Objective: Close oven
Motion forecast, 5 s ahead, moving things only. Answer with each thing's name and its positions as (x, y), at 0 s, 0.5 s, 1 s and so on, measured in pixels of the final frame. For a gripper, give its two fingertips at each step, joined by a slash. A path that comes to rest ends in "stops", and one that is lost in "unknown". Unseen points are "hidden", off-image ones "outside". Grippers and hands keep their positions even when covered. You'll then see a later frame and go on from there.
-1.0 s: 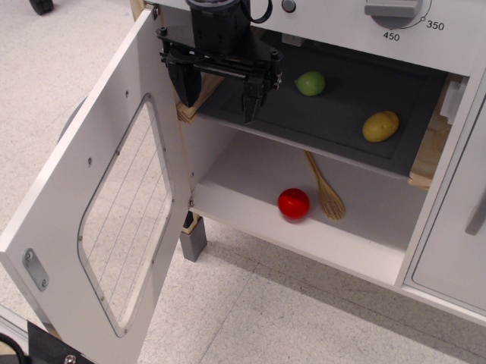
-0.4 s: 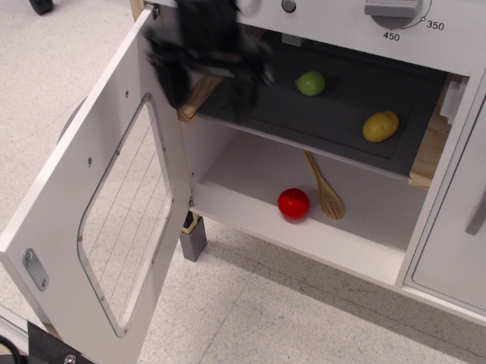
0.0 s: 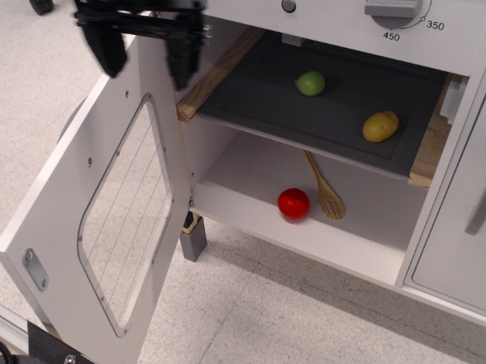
white oven door with window and gray handle: (110, 214) (117, 217) (123, 221) (144, 220) (223, 204) (262, 191) (273, 180) (277, 176) (277, 176) (285, 166) (295, 147)
black robot gripper: (113, 77)/(181, 90) (104, 96)/(175, 111) (95, 115)/(169, 131) (104, 130)/(181, 145) (189, 130)/(260, 135) (224, 130)/(295, 132) (226, 130)/(299, 133) (240, 165)/(310, 173) (261, 223)/(324, 238) (297, 201)/(360, 212) (324, 171)/(384, 181)

